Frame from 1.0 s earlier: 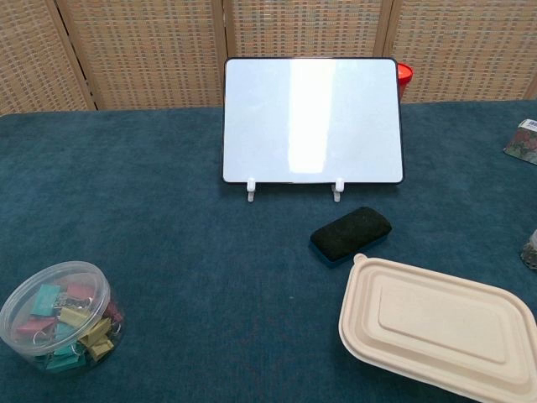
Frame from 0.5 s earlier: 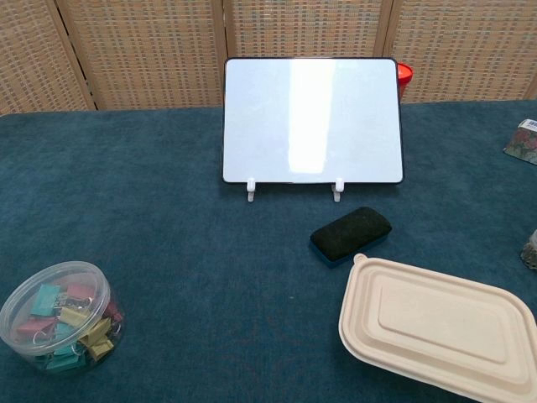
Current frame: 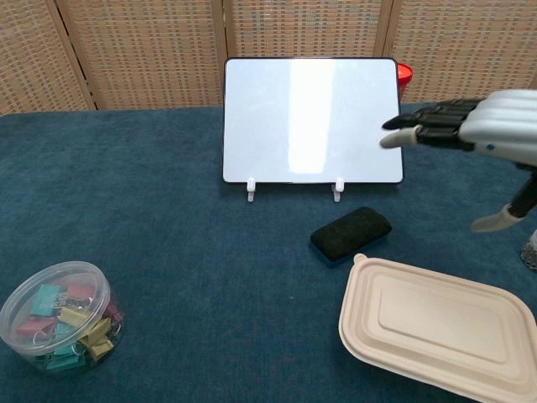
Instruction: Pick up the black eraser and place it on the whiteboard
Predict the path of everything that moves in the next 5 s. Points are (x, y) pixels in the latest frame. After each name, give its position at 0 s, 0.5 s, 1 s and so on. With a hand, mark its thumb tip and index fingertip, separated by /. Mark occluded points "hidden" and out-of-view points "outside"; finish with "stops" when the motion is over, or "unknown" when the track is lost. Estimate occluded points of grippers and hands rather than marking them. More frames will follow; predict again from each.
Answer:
black eraser: (351, 237) (351, 237) (351, 237) (354, 238) (343, 215) (333, 126) (325, 108) (323, 118) (325, 120) (330, 121) (332, 123)
five-fingered robot hand: (473, 227)/(381, 144) (393, 244)/(305, 188) (377, 255)/(304, 215) (368, 255)/(326, 227) (351, 236)/(320, 205) (331, 147)/(313, 111) (321, 127)/(307, 92) (317, 136)/(304, 102) (321, 138)/(296, 92) (330, 139)/(295, 78) (337, 139)/(300, 71)

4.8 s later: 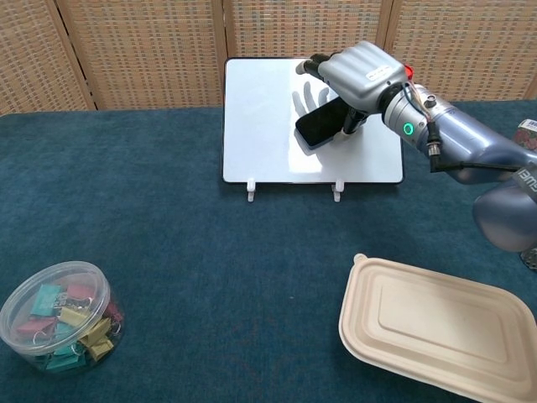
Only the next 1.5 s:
five-fingered robot hand: (335, 139)/(298, 72) (340, 141)/(302, 69) (357, 130)/(322, 46) outside

